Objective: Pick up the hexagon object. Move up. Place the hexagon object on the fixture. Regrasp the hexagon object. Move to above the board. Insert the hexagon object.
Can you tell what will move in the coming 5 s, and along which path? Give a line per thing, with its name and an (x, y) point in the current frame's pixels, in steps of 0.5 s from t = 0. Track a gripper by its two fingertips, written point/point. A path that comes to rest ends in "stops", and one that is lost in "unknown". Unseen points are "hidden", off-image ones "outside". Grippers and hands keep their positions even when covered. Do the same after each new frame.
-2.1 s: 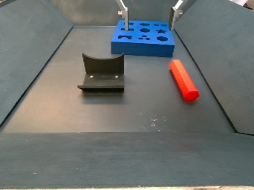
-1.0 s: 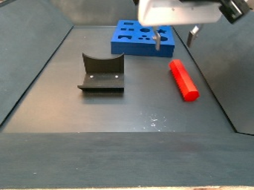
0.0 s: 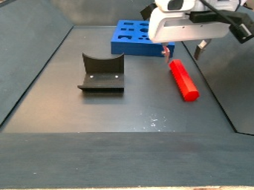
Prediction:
red hexagonal peg: (184, 80) (184, 80) (184, 80) (186, 80) (187, 79) (188, 77) (191, 70) (194, 63) (197, 55) (198, 47) (196, 39)
gripper: (167, 61)/(193, 59) (167, 67)/(192, 64) (168, 72)/(193, 68) (174, 75)/(185, 73) (173, 74)/(184, 73) (174, 74)/(185, 72) (176, 66)/(188, 64) (177, 60)/(189, 58) (179, 53)/(192, 51) (182, 44)/(194, 43) (185, 33)/(198, 32)

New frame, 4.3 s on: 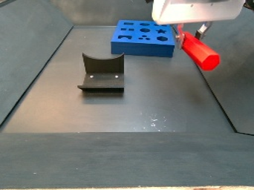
red hexagonal peg: (199, 51) (197, 42) (195, 34) (187, 31) (167, 44) (153, 48) (134, 39) (116, 29) (102, 28) (101, 41) (103, 57)
gripper: (181, 47)/(193, 46) (183, 38)/(196, 37) (187, 25)/(201, 23) (170, 29)/(184, 30) (156, 39)/(170, 41) (145, 45)/(158, 47) (127, 32)/(141, 34) (108, 20)/(124, 21) (93, 18)/(109, 18) (95, 38)/(109, 38) (96, 46)/(109, 45)

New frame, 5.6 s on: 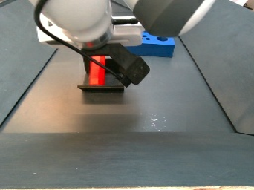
gripper: (89, 48)/(113, 47) (82, 31)/(114, 30) (78, 4)/(113, 4) outside outside outside outside outside outside outside outside

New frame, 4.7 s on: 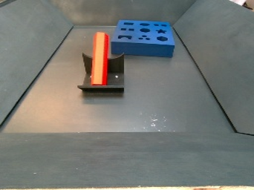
red hexagonal peg: (100, 59) (100, 59) (100, 59) (100, 59) (100, 59) (100, 59) (100, 59) (101, 58) (103, 51) (101, 24) (101, 5)
gripper: outside outside outside outside outside outside (91, 26)/(122, 23) (91, 46)/(119, 43) (98, 42)/(110, 41) (95, 15)/(109, 14) outside

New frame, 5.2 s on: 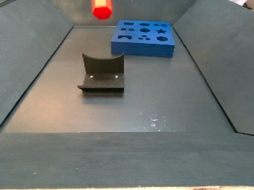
red hexagonal peg: (102, 0) hidden hidden hidden hidden hidden hidden (155, 0) (158, 1) (160, 5) (160, 13)

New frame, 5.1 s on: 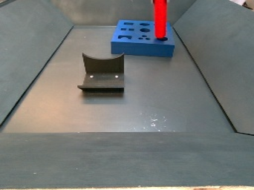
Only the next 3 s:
red hexagonal peg: (160, 14) (162, 16) (164, 17) (165, 17) (161, 20) (157, 24) (153, 26)
blue board with shaped holes: (143, 38) (143, 38) (143, 38) (144, 38) (141, 39) (137, 40) (135, 41)
gripper: (154, 3)/(165, 2) (156, 4)/(167, 4) (154, 5)/(166, 5) (159, 5)/(170, 5) (153, 5)/(163, 6) (151, 10)/(160, 12) (150, 17)/(159, 20)

